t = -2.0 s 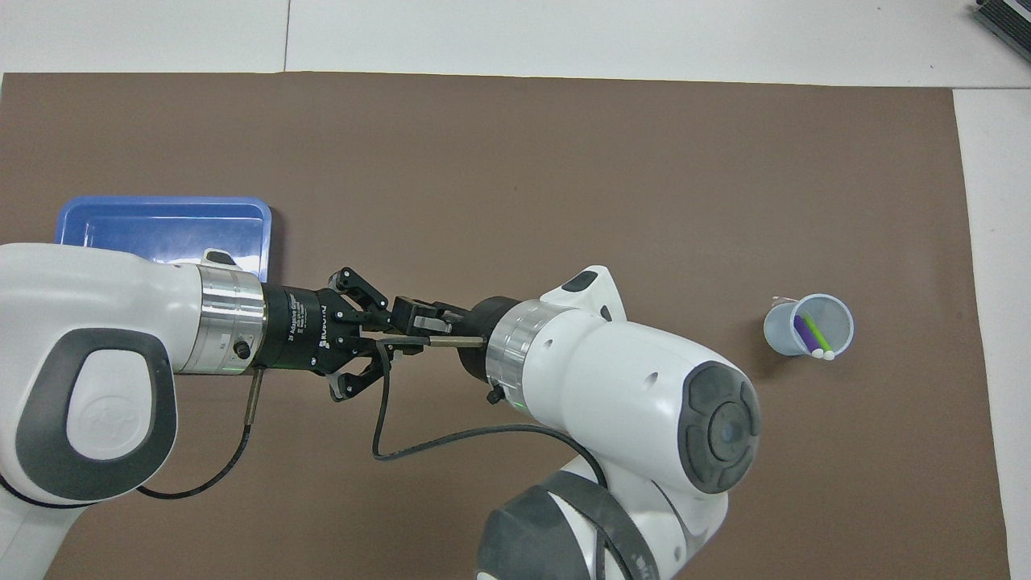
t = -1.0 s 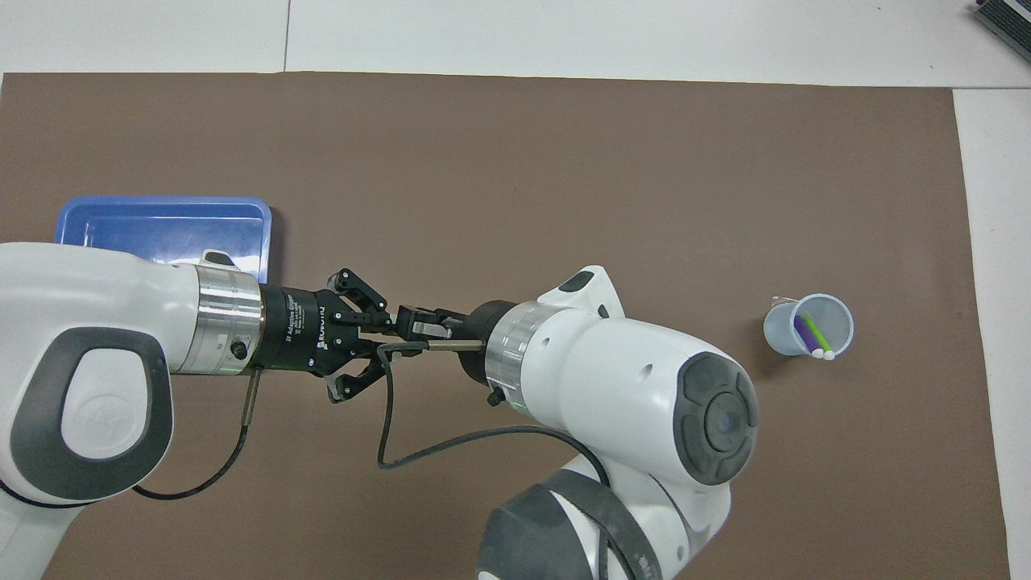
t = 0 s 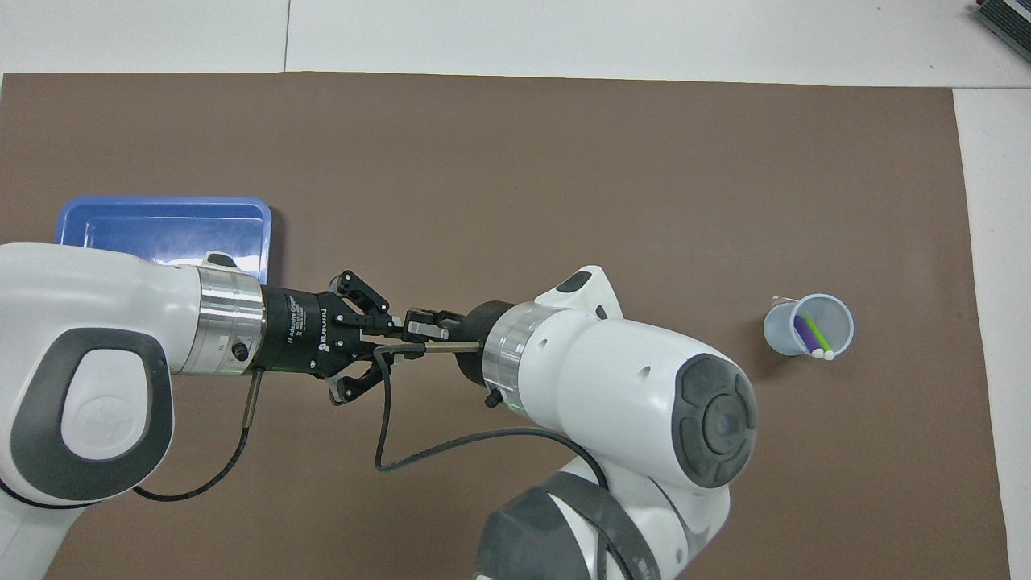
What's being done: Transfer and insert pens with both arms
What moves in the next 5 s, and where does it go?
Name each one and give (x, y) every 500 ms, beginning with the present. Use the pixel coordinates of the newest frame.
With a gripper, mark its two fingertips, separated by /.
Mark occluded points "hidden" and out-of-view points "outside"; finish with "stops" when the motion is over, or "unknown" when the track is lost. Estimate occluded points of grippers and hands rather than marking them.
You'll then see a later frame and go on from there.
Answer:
yellow pen: hidden hidden (439, 341) (579, 320) (724, 302) (812, 303) (820, 316) stops
robot's left gripper: (415, 333)/(416, 347) (416, 329)/(417, 357) (403, 307)/(405, 387) (369, 319)/(357, 395) (301, 335)/(256, 395) (198, 321)/(135, 365) (184, 311)/(122, 356) (187, 309)/(125, 353) (95, 263)/(19, 303) (25, 254)/outside (64, 264)/outside
robot's right gripper: (431, 319)/(418, 317) (432, 319)/(419, 317) (447, 316)/(435, 315) (563, 289)/(552, 290) (756, 255)/(746, 262) (811, 261)/(802, 268) (816, 279)/(808, 286) (822, 296)/(814, 302) (821, 298)/(806, 308) (861, 282)/(809, 313) (875, 273)/(815, 295)

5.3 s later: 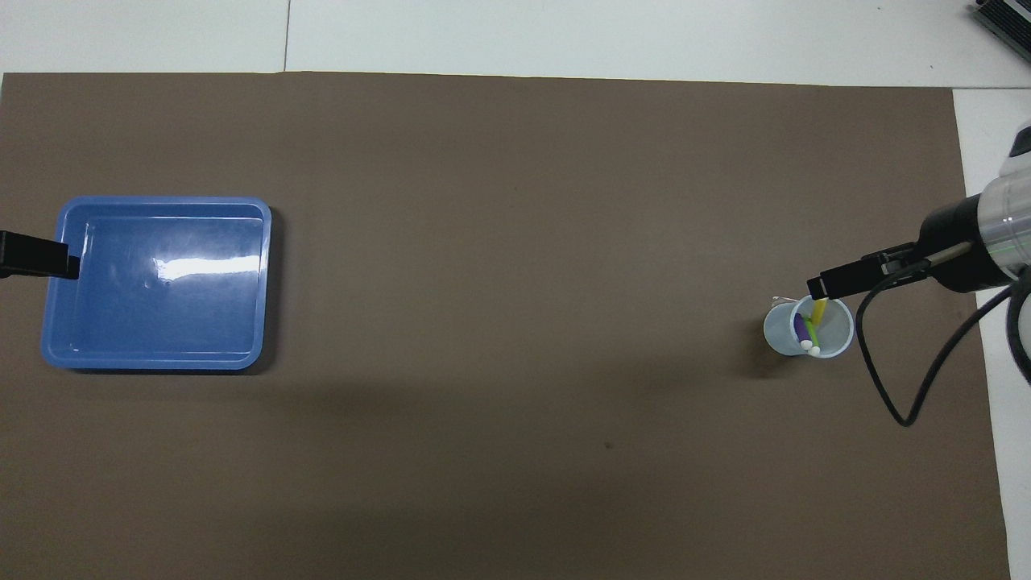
robot's right gripper: (879, 270)/(814, 288) (884, 283)/(816, 301) (883, 291)/(814, 310) (847, 299)/(779, 319) (858, 304)/(789, 323) (875, 291)/(805, 307) (912, 296)/(838, 307) (933, 299)/(856, 306) (919, 299)/(842, 308) (948, 286)/(865, 292) (946, 273)/(860, 281)

